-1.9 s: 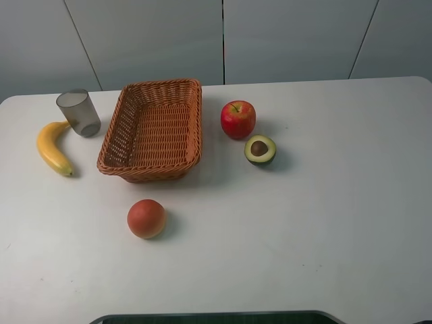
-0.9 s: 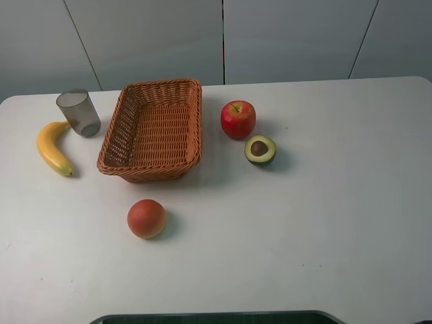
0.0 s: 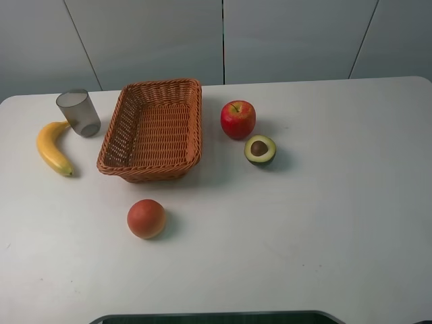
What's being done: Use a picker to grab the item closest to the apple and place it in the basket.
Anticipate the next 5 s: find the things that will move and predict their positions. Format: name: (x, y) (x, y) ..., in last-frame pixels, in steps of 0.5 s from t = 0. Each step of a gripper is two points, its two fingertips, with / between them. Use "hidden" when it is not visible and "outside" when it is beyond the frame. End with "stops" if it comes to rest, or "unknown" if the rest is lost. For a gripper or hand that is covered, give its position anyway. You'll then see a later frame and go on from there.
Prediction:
halved avocado: (260, 150) (260, 150) (260, 150) (260, 150) (260, 150) (260, 150) (260, 150) (266, 149) (267, 149) (267, 149) (275, 138)
black robot gripper: outside outside (244, 147)/(292, 138) (241, 147)/(287, 139) (241, 152)/(287, 145) (241, 155)/(286, 148) (240, 157)/(285, 150) (251, 160)/(280, 154) (251, 161)/(279, 155) (251, 161)/(279, 155) (257, 151)/(289, 142)

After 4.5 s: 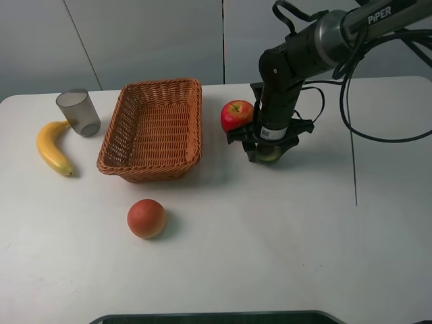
halved avocado: (267, 149) (275, 138) (252, 116) (191, 94) (157, 100) (156, 115) (158, 125) (157, 131) (153, 132) stops
black robot gripper: (251, 161)/(279, 155) (257, 151)/(289, 142) (231, 129)/(266, 117) (172, 107)/(205, 94) (141, 110)/(171, 98) (141, 125)/(169, 112) (141, 134)/(172, 120) (136, 126)/(180, 107) (174, 96)/(222, 80) (307, 94)/(367, 88) (391, 94)/(431, 93)

